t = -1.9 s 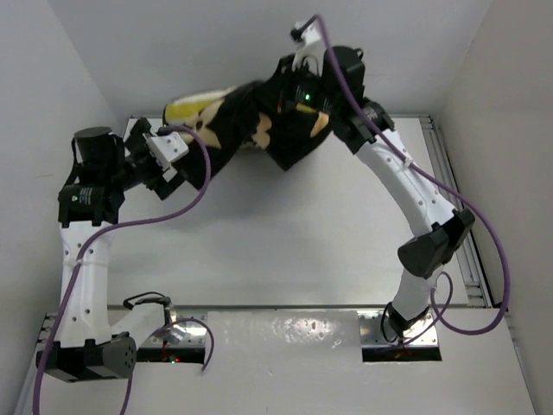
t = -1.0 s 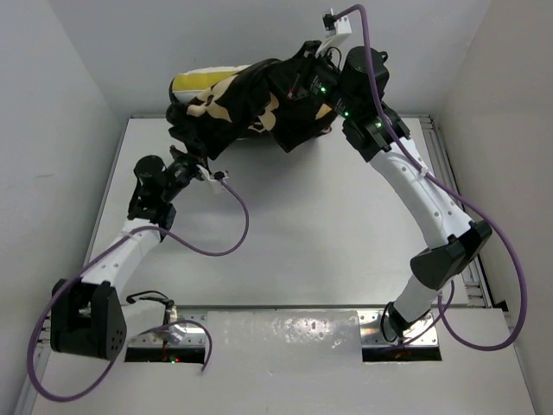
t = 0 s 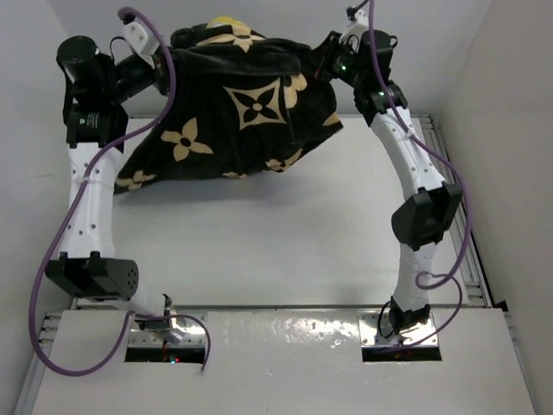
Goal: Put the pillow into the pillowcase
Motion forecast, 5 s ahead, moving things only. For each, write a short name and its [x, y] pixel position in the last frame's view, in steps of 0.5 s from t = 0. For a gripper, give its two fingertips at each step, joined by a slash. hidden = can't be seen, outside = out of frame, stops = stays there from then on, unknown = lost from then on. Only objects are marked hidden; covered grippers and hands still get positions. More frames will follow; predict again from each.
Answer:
black pillowcase with beige flowers: [232, 109] [235, 113] [236, 113] [232, 107] [234, 106] [236, 106] [251, 113] [265, 114] [268, 111] [269, 105] [248, 69]
white and yellow pillow: [240, 92] [248, 100] [250, 103] [243, 96] [241, 94] [240, 92] [249, 103] [257, 110] [257, 109] [257, 111] hidden
robot's left gripper: [191, 55]/[191, 55] [214, 60]/[214, 60] [197, 46]/[197, 46] [195, 45]/[195, 45] [195, 45]/[195, 45] [192, 47]/[192, 47] [207, 97]/[208, 99] [213, 117]/[226, 133] [191, 106]/[211, 124] [190, 107]/[190, 107] outside
robot's right gripper: [301, 57]/[301, 57] [311, 85]/[334, 86] [357, 123]/[373, 121] [306, 192]/[331, 172] [294, 144]/[319, 130] [355, 99]/[355, 99] [353, 64]/[353, 64] [299, 47]/[299, 47] [291, 40]/[291, 40] [309, 32]/[309, 32] [380, 9]/[380, 9]

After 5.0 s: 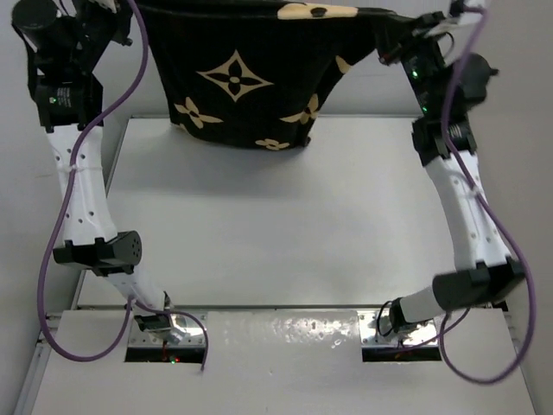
black pillowcase with beige flowers: [248, 67] [251, 108] [245, 133] [236, 69] [243, 88] [241, 87] [251, 91] [234, 112] [197, 147] [197, 187] [228, 172]
robot's left gripper: outside outside outside outside outside outside outside [113, 10]/[113, 10] [47, 9]/[48, 9] [91, 133]/[92, 133] [125, 124]/[125, 124]
robot's right gripper: [380, 9]/[380, 9] outside outside outside outside outside [386, 17]/[386, 17] [335, 77]/[335, 77] [251, 101]/[251, 101] [217, 187]/[217, 187] [296, 137]/[296, 137]

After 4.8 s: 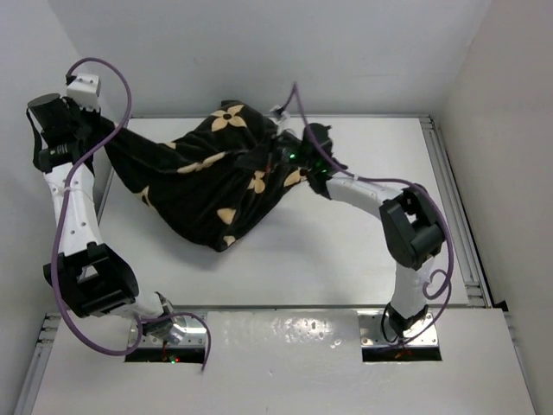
black pillowcase with beige flowers: [207, 176] [253, 168] [266, 181] [264, 191] [264, 192] [265, 192] [267, 192] [266, 192] [263, 191] [287, 178] [352, 136]
robot's left gripper: [96, 123]/[96, 123] [160, 158]/[160, 158] [184, 231]/[181, 245] [176, 208]/[180, 236] [193, 210]/[201, 235] [182, 205]/[182, 205] [180, 210]/[181, 241] [198, 154]/[218, 166] [205, 165]/[225, 172] [214, 149]/[234, 159] [155, 92]/[181, 96]
robot's right gripper: [238, 161]/[238, 161] [330, 118]/[330, 118] [344, 199]/[347, 204] [316, 193]/[320, 192] [303, 238]/[328, 230] [333, 220]/[333, 220] [333, 205]/[352, 206] [324, 130]/[340, 141] [295, 139]/[305, 147] [317, 125]/[317, 125] [362, 45]/[362, 45]

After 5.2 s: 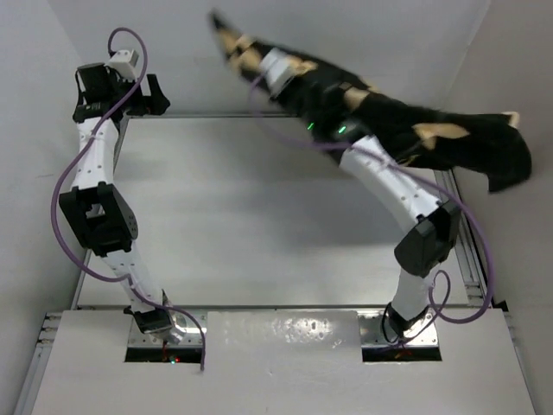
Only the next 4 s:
black pillowcase with beige flowers: [380, 117] [274, 200] [272, 201] [275, 199] [280, 195] stops
robot's left gripper: [140, 101]/[167, 102] [114, 139]/[143, 142] [145, 173]/[170, 177] [180, 176]/[180, 176] [178, 162]/[178, 162] [177, 162]/[178, 162] [150, 141]/[176, 144] [54, 117]/[93, 114] [60, 158]/[97, 150]
robot's right gripper: [276, 86]/[276, 86] [251, 244]/[263, 215] [355, 162]/[378, 167] [379, 219]/[379, 220] [418, 246]/[420, 251] [425, 232]/[432, 242] [385, 183]/[414, 194] [402, 180]/[431, 194] [412, 180]/[441, 197]

